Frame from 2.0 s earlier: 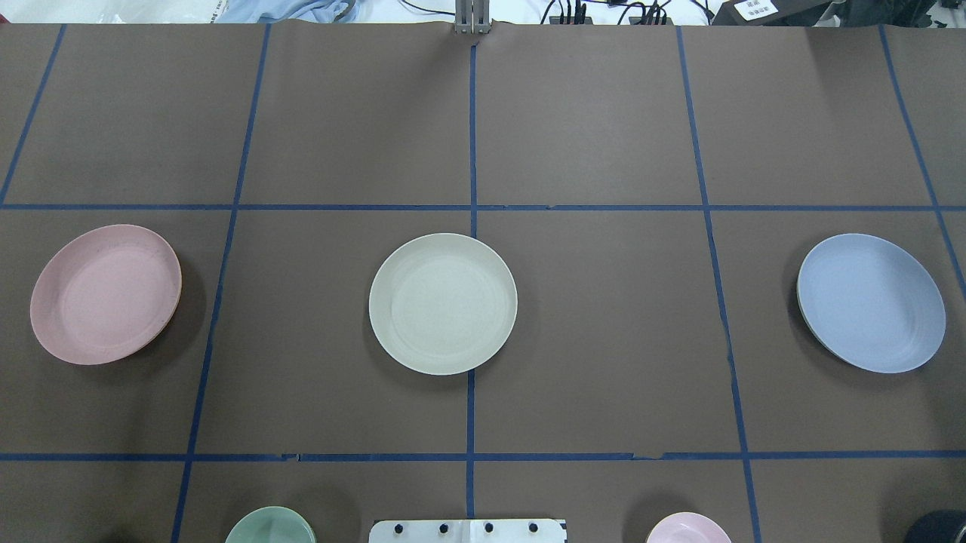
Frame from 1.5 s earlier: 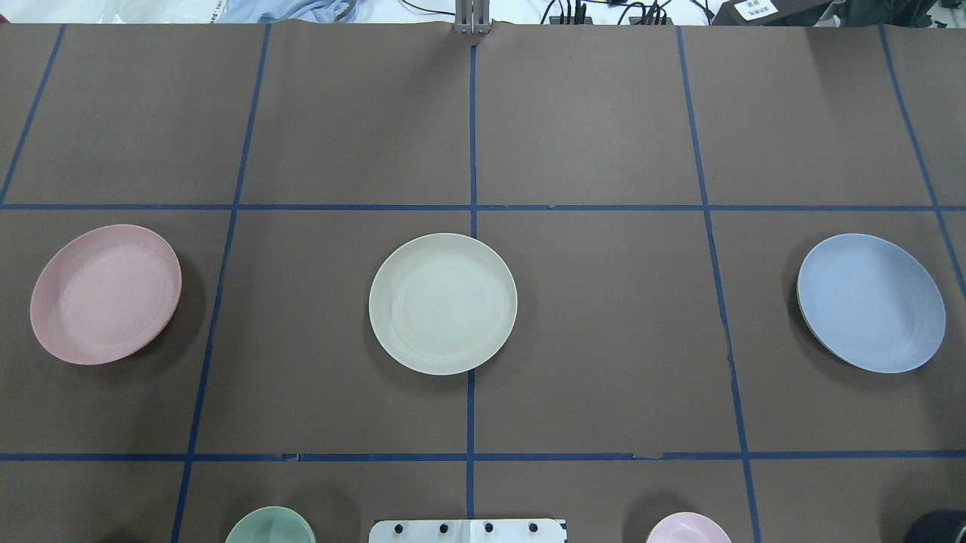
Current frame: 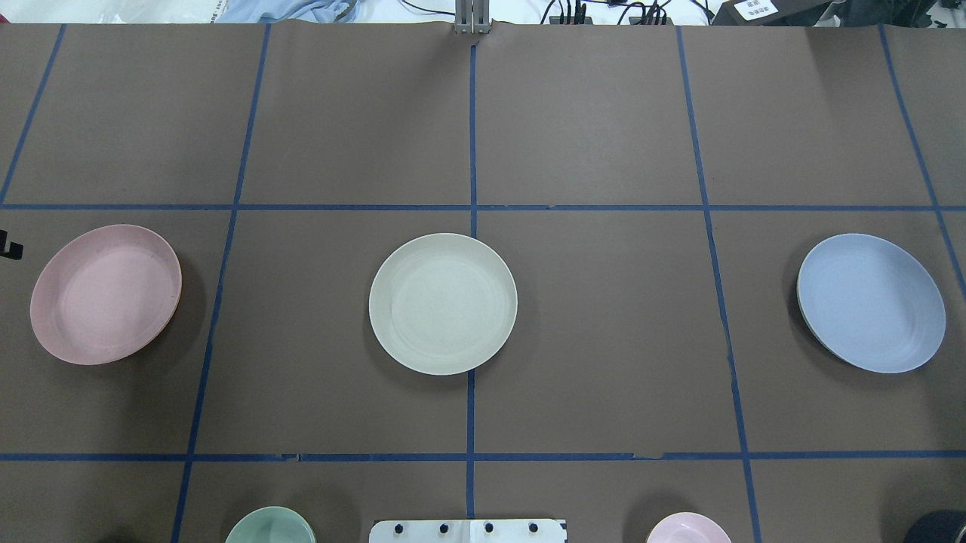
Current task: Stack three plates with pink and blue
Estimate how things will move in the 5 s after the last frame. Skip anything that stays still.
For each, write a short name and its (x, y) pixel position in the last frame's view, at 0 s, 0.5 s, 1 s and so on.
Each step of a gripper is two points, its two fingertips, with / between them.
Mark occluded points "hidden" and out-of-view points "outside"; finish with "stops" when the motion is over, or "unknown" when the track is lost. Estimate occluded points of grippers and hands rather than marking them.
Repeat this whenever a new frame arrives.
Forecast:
pink plate: (106, 294) (106, 294) (107, 294) (109, 294) (108, 295) (111, 294) (132, 282) (214, 235) (344, 242) (387, 270) (430, 297)
robot's left gripper: outside/(20, 252) (11, 289)/(62, 288) (34, 298)/(65, 298) (40, 301)/(59, 301) (38, 299)/(50, 299) (42, 295)/(47, 295) (57, 278)/(60, 278) (137, 238)/(139, 237) (288, 269)/(291, 268) (359, 318)/(361, 316) (383, 339)/(386, 338)

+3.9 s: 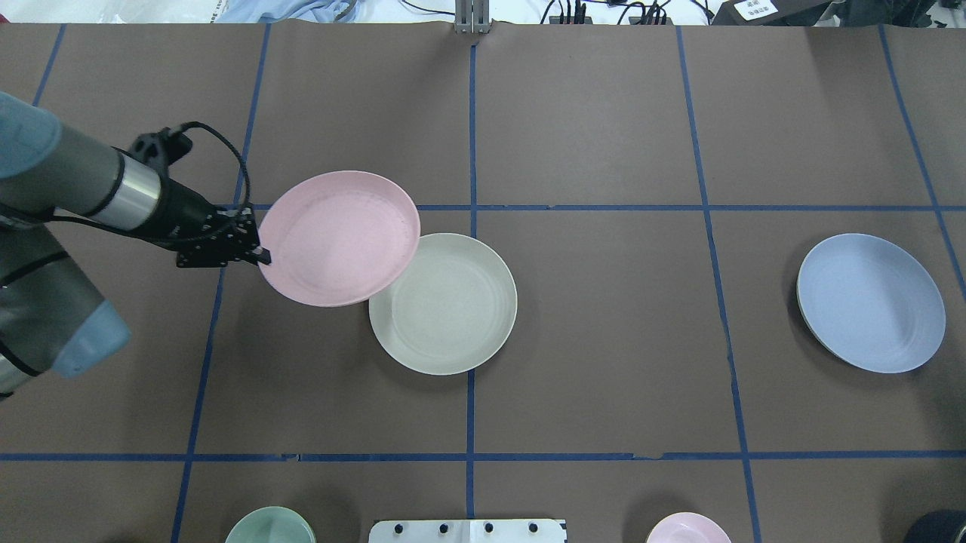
pink plate: (338, 238) (381, 266) (425, 294) (452, 309) (444, 300) stops
blue plate: (871, 303) (871, 303) (871, 303) (871, 303) (871, 303) (871, 303) (871, 303) (871, 303) (869, 304) (839, 264) (790, 220)
robot's left gripper: (272, 263)/(274, 262) (355, 314)/(357, 312) (382, 338)/(384, 337) (380, 335)/(382, 334) (354, 320)/(383, 301) (336, 312)/(381, 281) (334, 308)/(380, 276) (323, 299)/(368, 268) (277, 288)/(327, 262) (179, 258)/(234, 242) (62, 222)/(123, 222)
robot's right gripper: outside outside outside outside (961, 258)/outside (943, 283)/outside (927, 296)/outside (922, 302)/(952, 296) (925, 298)/(929, 297) (914, 276)/(916, 276) (864, 214)/(866, 214)

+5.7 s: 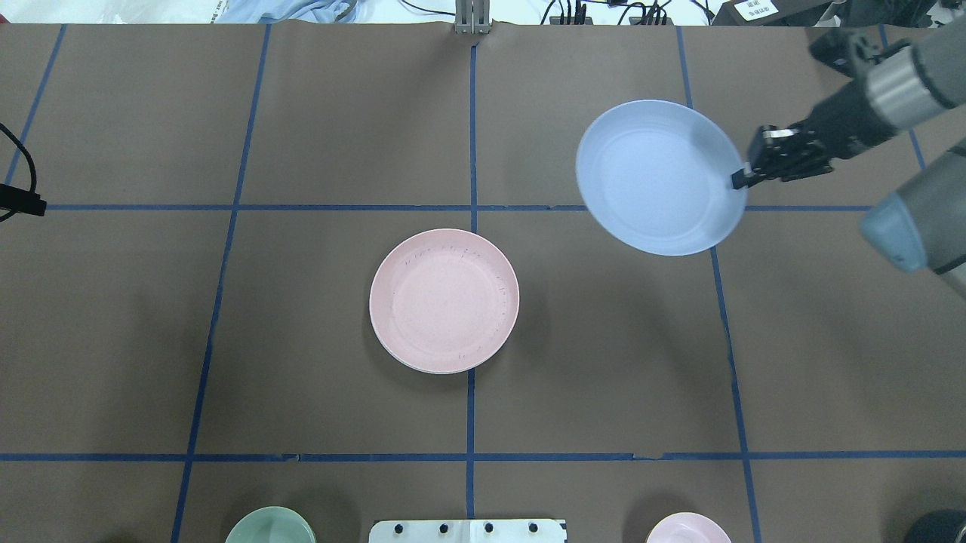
blue plate: (661, 176) (490, 254) (460, 280) (444, 300) stops
robot's left gripper: outside/(17, 201) outside/(9, 200) outside/(4, 199) outside/(2, 198) outside outside outside outside outside outside outside
robot's right gripper: (651, 203)/(653, 204) (552, 266)/(554, 266) (519, 292)/(522, 293) (507, 286)/(528, 290) (581, 196)/(634, 212) (778, 193)/(835, 185) (931, 222)/outside outside outside outside outside

